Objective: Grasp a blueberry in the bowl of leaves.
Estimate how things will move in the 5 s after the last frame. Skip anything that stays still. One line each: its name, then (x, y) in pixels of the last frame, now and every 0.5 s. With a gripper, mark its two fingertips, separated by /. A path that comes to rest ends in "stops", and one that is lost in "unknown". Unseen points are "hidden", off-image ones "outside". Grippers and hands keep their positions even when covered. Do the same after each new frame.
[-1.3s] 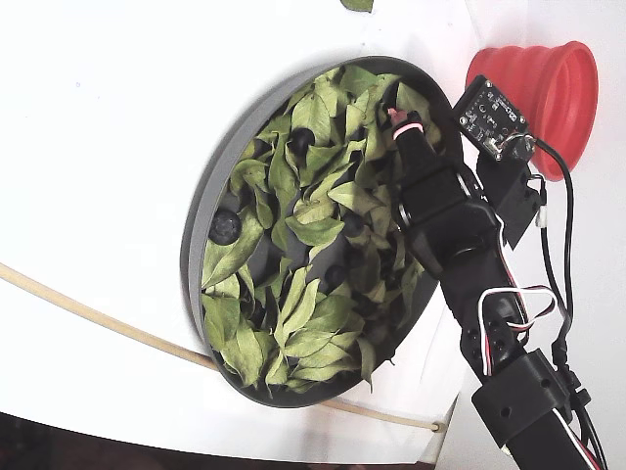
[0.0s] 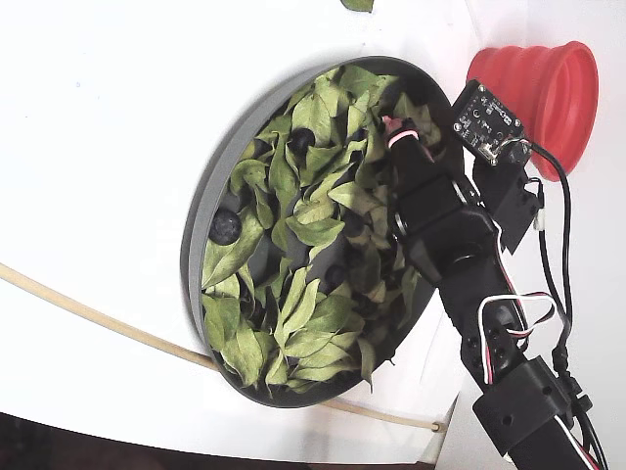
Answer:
gripper: (417, 146)/(412, 138) (422, 151)/(417, 143) (415, 141)/(410, 132) (422, 131)/(417, 121) (417, 124)/(412, 114) (411, 120)/(405, 110) (402, 123)/(396, 113) (398, 128)/(394, 121) (395, 129)/(392, 124) (401, 130)/(398, 125) (405, 132)/(403, 127)

